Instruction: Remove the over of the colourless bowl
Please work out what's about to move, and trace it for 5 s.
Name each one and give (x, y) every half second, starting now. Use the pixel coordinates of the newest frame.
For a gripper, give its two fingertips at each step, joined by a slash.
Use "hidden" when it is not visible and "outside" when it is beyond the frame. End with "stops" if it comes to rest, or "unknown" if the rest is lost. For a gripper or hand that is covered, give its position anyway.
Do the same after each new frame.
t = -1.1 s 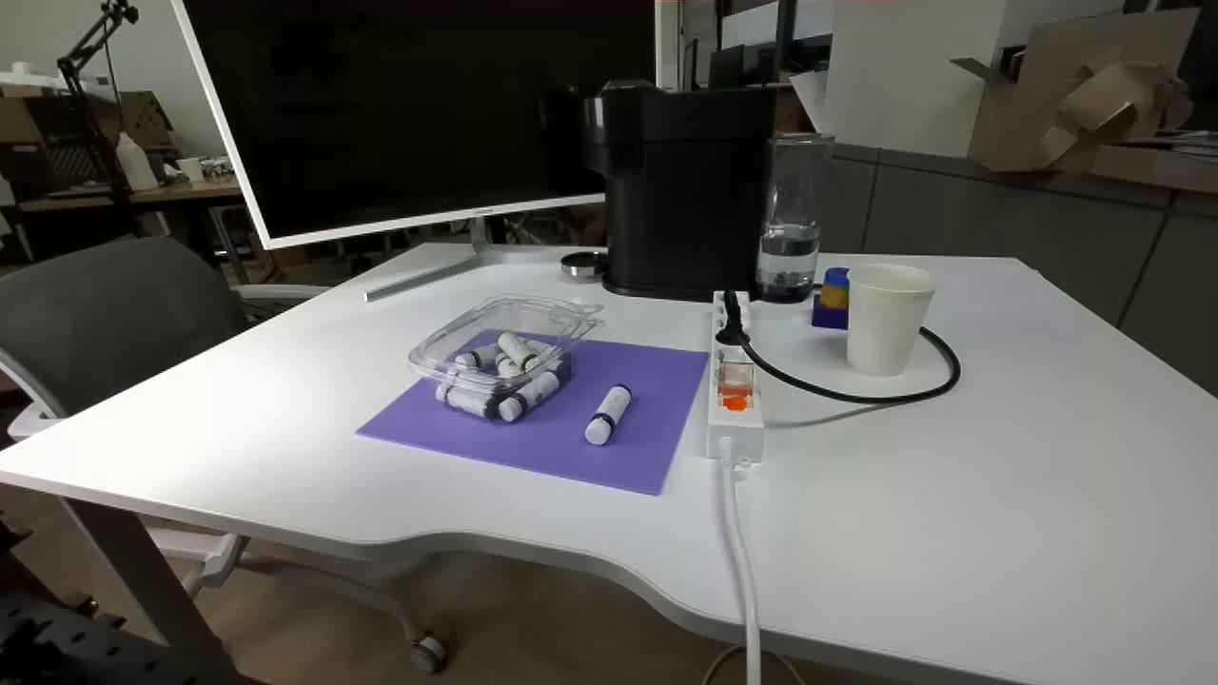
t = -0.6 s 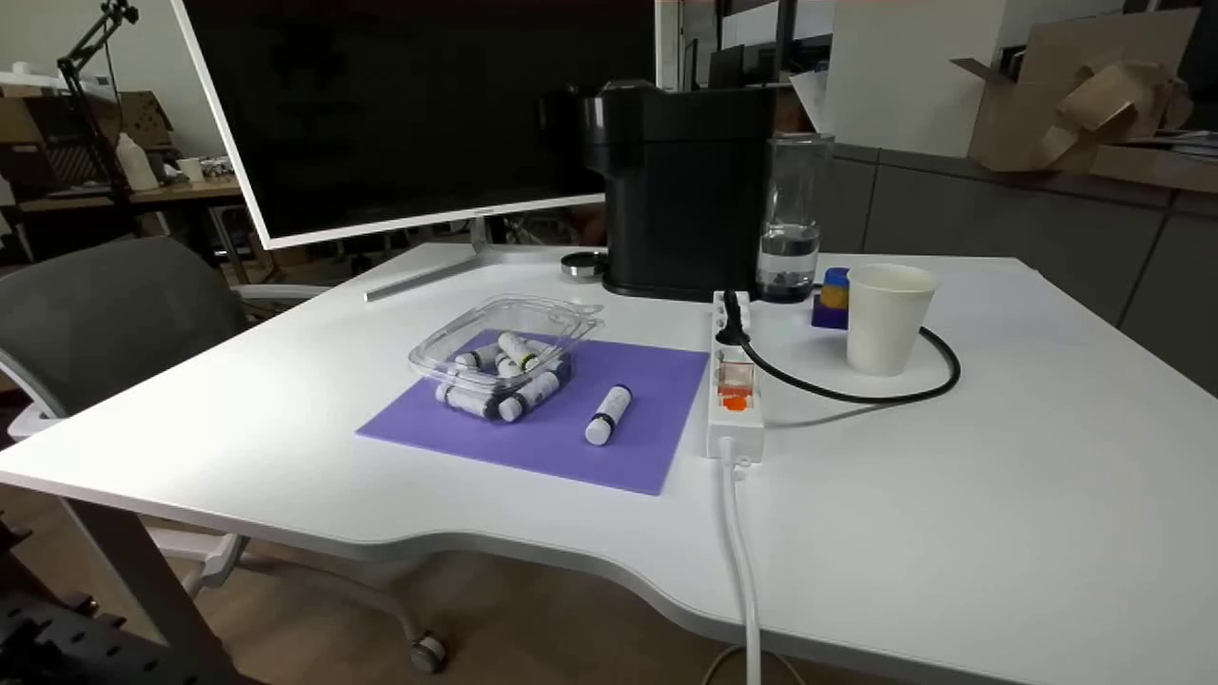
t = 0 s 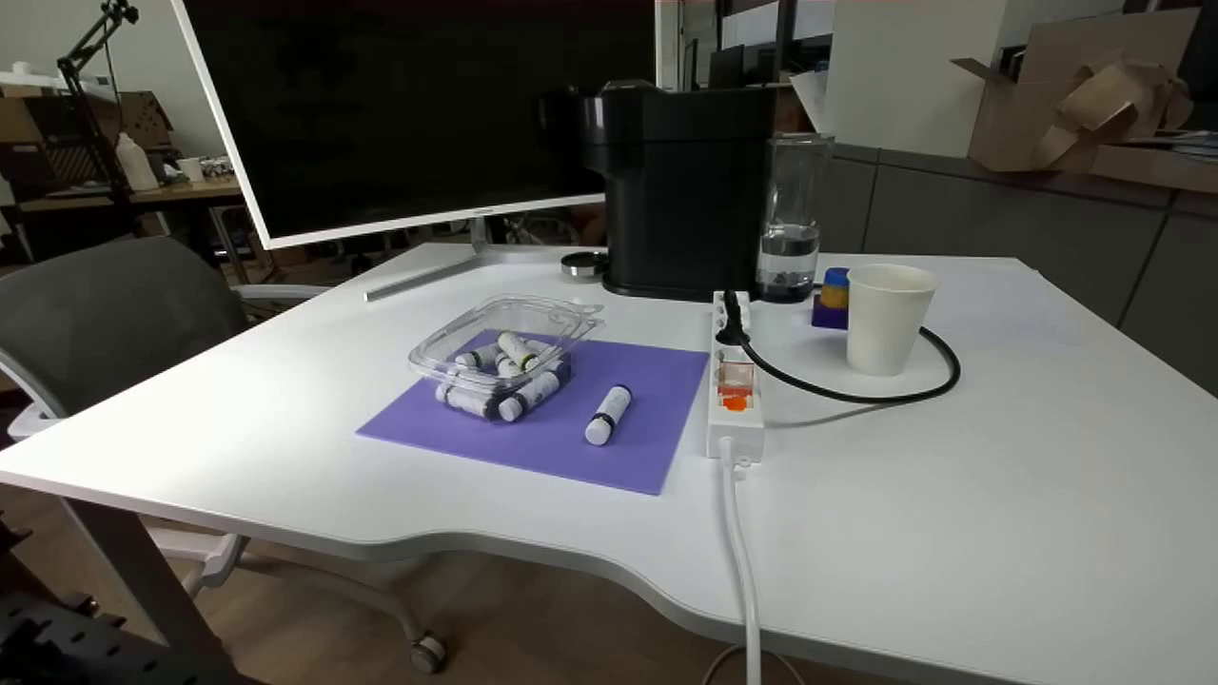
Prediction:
clear plastic lid: (504, 337) (504, 337) (504, 337) (504, 337) (504, 337) (504, 337) (504, 337) (504, 337) (502, 335) (494, 327) (476, 312)
black two-finger gripper: outside (529, 62)/(665, 65) (527, 169)/(645, 169) (540, 185)/(658, 185) (553, 242)/(655, 244) (557, 287)/(644, 292) (551, 303)/(632, 310) (542, 310)/(621, 318) (528, 311)/(606, 319) (508, 296)/(586, 305) (480, 266)/(559, 279)

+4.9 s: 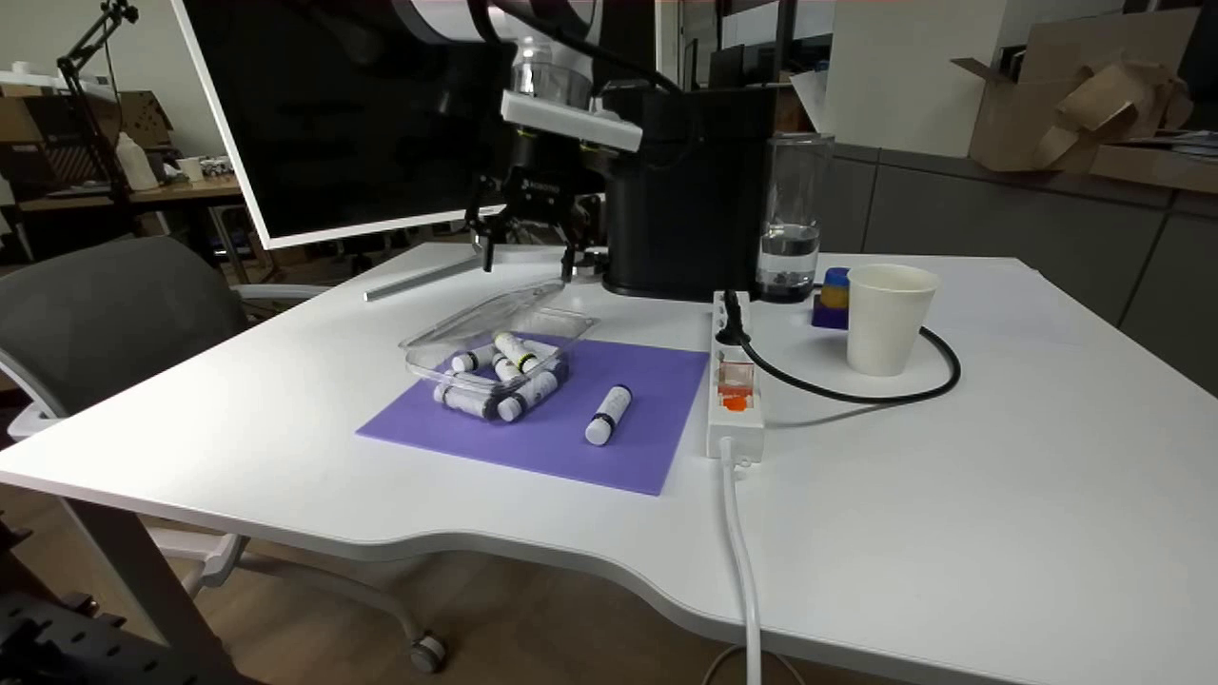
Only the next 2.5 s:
clear plastic lid: (481, 316) (444, 292) (412, 282) (397, 301) (400, 341) (402, 344)
black two-finger gripper: (487, 270)/(565, 282) (434, 245)/(519, 265) (387, 230)/(476, 256) (358, 204)/(451, 225) (363, 180)/(456, 191) (386, 173)/(478, 177)

